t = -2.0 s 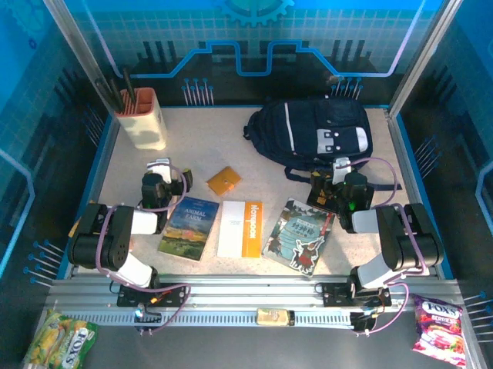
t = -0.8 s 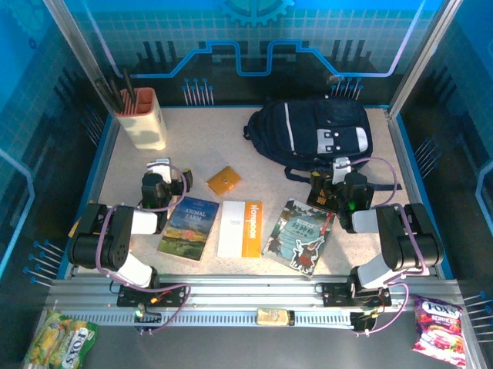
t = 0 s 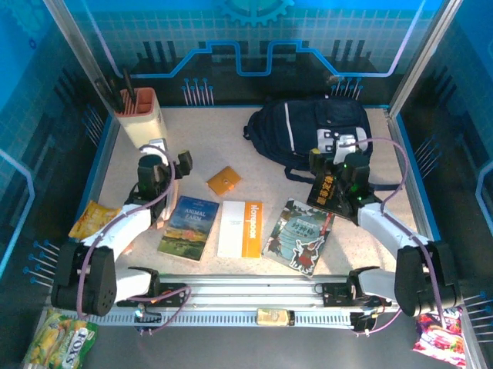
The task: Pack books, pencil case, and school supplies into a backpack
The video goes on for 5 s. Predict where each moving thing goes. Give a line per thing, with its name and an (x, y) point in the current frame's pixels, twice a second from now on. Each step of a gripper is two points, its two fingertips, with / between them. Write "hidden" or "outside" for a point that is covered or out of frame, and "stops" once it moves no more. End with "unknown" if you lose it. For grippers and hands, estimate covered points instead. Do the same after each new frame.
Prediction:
navy blue backpack: (310, 133) (310, 133) (310, 133) (310, 133) (310, 133) (293, 134) (264, 140) (260, 141) (260, 141) (269, 139) (270, 140)
left gripper: (186, 152)/(186, 160) (231, 143)/(229, 149) (262, 131)/(254, 137) (266, 121)/(255, 135) (262, 128)/(257, 134) (249, 133)/(245, 137) (220, 152)/(217, 156) (217, 155)/(214, 158) (215, 154)/(212, 158) (220, 139)/(216, 146) (230, 139)/(223, 153)
right gripper: (313, 151)/(314, 160) (298, 148)/(301, 156) (307, 151)/(310, 159) (303, 155)/(311, 166) (303, 155)/(313, 171) (303, 154)/(310, 165) (298, 151)/(314, 171) (289, 165)/(299, 184) (287, 165)/(293, 178) (295, 159)/(298, 165) (295, 157)/(299, 164)

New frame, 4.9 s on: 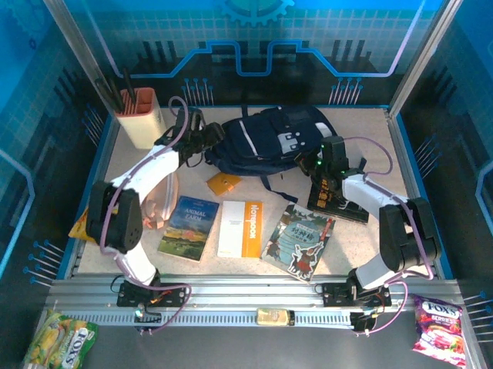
left gripper: (223, 130)/(216, 146) (260, 175)/(251, 179) (268, 175)/(260, 178) (275, 174)/(269, 177) (283, 174)/(277, 175) (269, 179)/(264, 180) (254, 180)/(250, 181) (254, 178)/(249, 179) (259, 177)/(254, 178) (255, 176)/(250, 177) (247, 175)/(243, 176)

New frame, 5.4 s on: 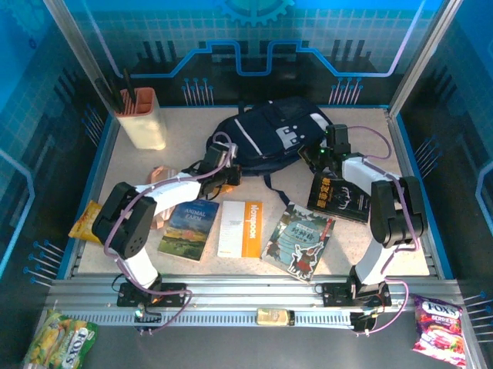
navy blue backpack: (269, 137) (272, 138) (271, 137) (271, 136) (271, 135) (273, 136) (277, 138) (279, 140) (280, 141) (283, 141) (286, 141)
left gripper: (240, 175)/(236, 176) (259, 179)/(252, 178) (264, 175)/(256, 175) (264, 171)/(257, 171) (262, 172)/(257, 171) (254, 173)/(250, 173) (246, 174)/(242, 175) (250, 173)/(246, 175) (251, 174)/(247, 176) (248, 173)/(244, 174) (245, 170)/(242, 171)
right gripper: (299, 150)/(303, 156) (303, 152)/(307, 158) (303, 150)/(307, 156) (303, 147)/(307, 153) (303, 146)/(307, 152) (305, 146)/(309, 153) (307, 150)/(312, 160) (303, 159)/(313, 178) (278, 169)/(285, 187) (280, 169)/(283, 176) (287, 157)/(290, 162)

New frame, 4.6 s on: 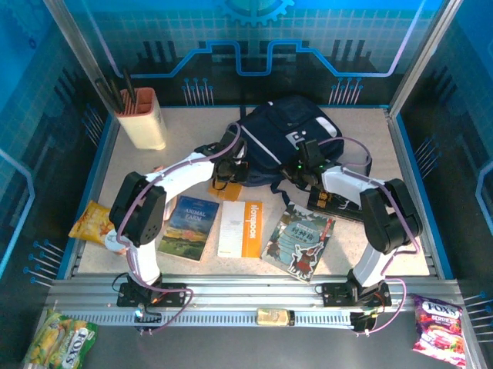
navy blue backpack: (283, 141) (287, 141) (283, 145) (281, 148) (282, 150) (282, 150) (283, 147) (277, 144) stops
left gripper: (247, 172)/(243, 174) (245, 169)/(241, 171) (264, 182)/(260, 183) (278, 189)/(274, 190) (281, 190)/(277, 191) (279, 191)/(275, 191) (252, 183)/(248, 184) (248, 181)/(244, 182) (258, 184)/(254, 185) (261, 185)/(257, 186) (253, 178)/(249, 179)
right gripper: (281, 168)/(284, 174) (289, 155)/(291, 159) (302, 154)/(309, 166) (302, 163)/(312, 182) (288, 179)/(299, 198) (285, 183)/(291, 194) (289, 170)/(293, 177) (294, 161)/(298, 168) (290, 167)/(301, 185) (283, 172)/(296, 195) (286, 173)/(296, 191)

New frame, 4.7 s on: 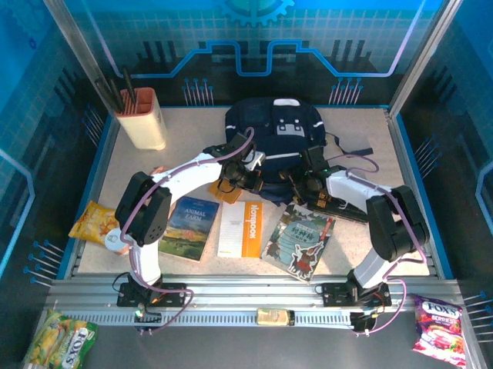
navy blue backpack: (275, 148) (274, 146) (272, 144) (267, 143) (258, 141) (259, 142) stops
teal illustrated book: (299, 241) (299, 241) (299, 241) (299, 241) (299, 241) (299, 241) (299, 241) (299, 240) (301, 232) (301, 228) (301, 228)
black book with yellow lettering: (340, 198) (340, 198) (340, 198) (340, 198) (340, 198) (340, 198) (340, 198) (340, 197) (341, 192) (342, 189) (343, 188)
left gripper: (261, 185)/(257, 186) (248, 173)/(244, 174) (236, 160)/(232, 161) (227, 147)/(223, 153) (208, 145)/(204, 155) (218, 151)/(212, 160) (228, 156)/(220, 166) (257, 183)/(247, 189) (278, 204)/(267, 207) (285, 211)/(274, 215) (286, 214)/(275, 218)
right gripper: (280, 174)/(293, 198) (289, 172)/(297, 187) (294, 171)/(298, 177) (280, 168)/(284, 175) (258, 170)/(264, 177) (274, 180)/(280, 184) (290, 189)/(296, 192) (297, 201)/(303, 206) (300, 196)/(306, 201) (301, 196)/(310, 202) (303, 205)/(314, 214)

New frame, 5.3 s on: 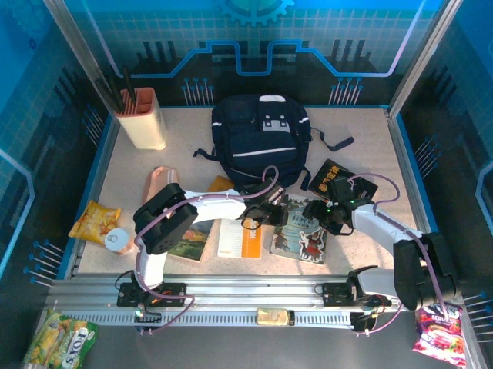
teal illustrated book: (301, 228) (303, 228) (305, 226) (298, 208) (283, 181) (261, 148) (256, 135) (264, 137) (271, 138) (310, 143) (329, 149)
left gripper: (287, 215)/(276, 220) (289, 217)/(280, 220) (293, 214)/(287, 217) (287, 201)/(282, 203) (269, 180)/(265, 182) (242, 153)/(240, 157) (233, 143)/(229, 149) (234, 143)/(229, 152) (235, 142)/(229, 155) (260, 147)/(250, 155) (273, 162)/(263, 166)
right gripper: (304, 211)/(317, 221) (304, 211)/(317, 221) (307, 211)/(319, 221) (309, 201)/(323, 215) (299, 185)/(309, 203) (280, 166)/(283, 186) (275, 157)/(276, 175) (280, 155)/(281, 168) (284, 153)/(286, 160) (316, 159)/(319, 164) (331, 162)/(335, 168)

